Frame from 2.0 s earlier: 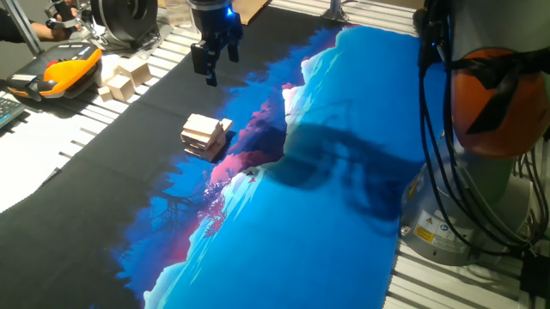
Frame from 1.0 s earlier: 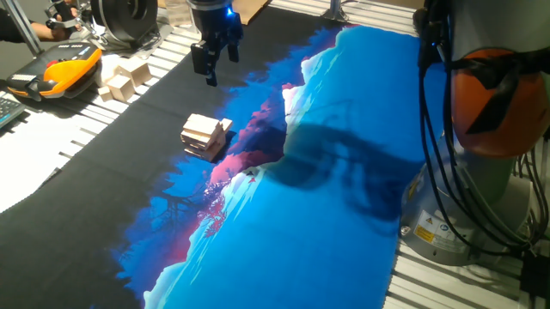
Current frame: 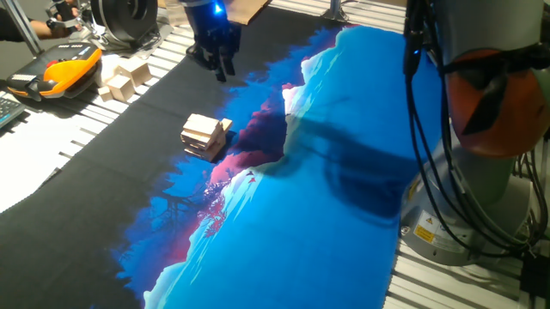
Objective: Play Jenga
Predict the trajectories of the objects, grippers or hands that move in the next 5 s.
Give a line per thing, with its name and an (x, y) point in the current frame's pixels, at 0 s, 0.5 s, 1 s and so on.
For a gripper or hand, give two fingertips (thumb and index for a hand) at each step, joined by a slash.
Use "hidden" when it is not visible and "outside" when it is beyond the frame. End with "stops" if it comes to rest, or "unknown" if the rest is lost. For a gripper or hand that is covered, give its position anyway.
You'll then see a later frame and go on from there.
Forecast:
black two-finger gripper: (222, 82)/(231, 74) (226, 77)/(229, 76) (226, 71)/(229, 70) (225, 70)/(229, 70) (225, 70)/(229, 70) (223, 70)/(227, 70) (223, 70)/(227, 70) (221, 72)/(231, 73) (218, 82)/(236, 86) (219, 92)/(239, 97) (219, 100)/(238, 106)
operator's hand: (66, 21)/(75, 26) (60, 16)/(69, 21) (54, 12)/(63, 17) (54, 11)/(63, 16) (52, 9)/(60, 15) (47, 1)/(56, 5) outside outside (46, 3)/(54, 8) (44, 6)/(53, 11) (45, 8)/(53, 13)

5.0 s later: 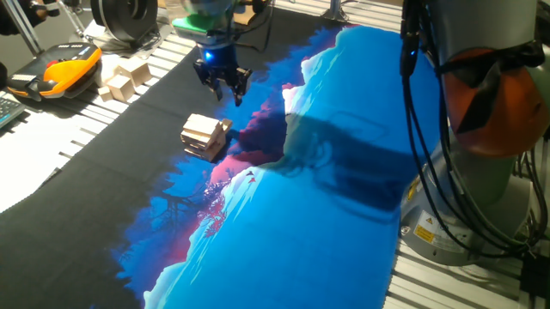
black two-finger gripper: (219, 100)/(238, 106) (222, 102)/(236, 106) (226, 103)/(231, 105) (223, 106)/(226, 107) (216, 106)/(225, 110) (211, 108)/(231, 114) (208, 114)/(235, 121) (210, 117)/(236, 124) (211, 120)/(237, 127) (213, 122)/(239, 129) (217, 124)/(238, 130)

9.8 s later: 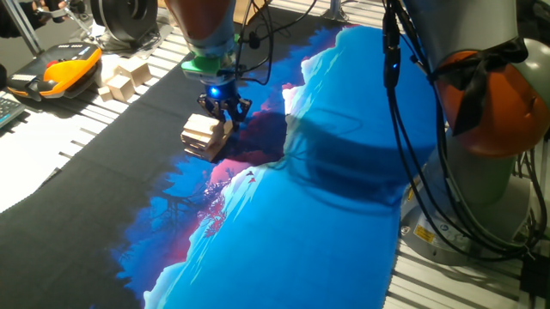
wooden Jenga block: (224, 132) (225, 133) (226, 133) (227, 134) (231, 139) stops

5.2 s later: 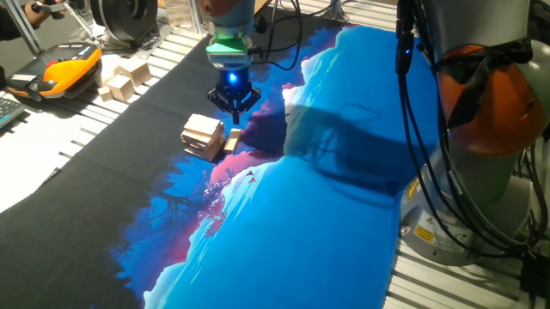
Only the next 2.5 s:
black two-finger gripper: (235, 124)/(238, 124) (234, 123)/(237, 123) (226, 111)/(229, 111) (221, 93)/(224, 93) stops

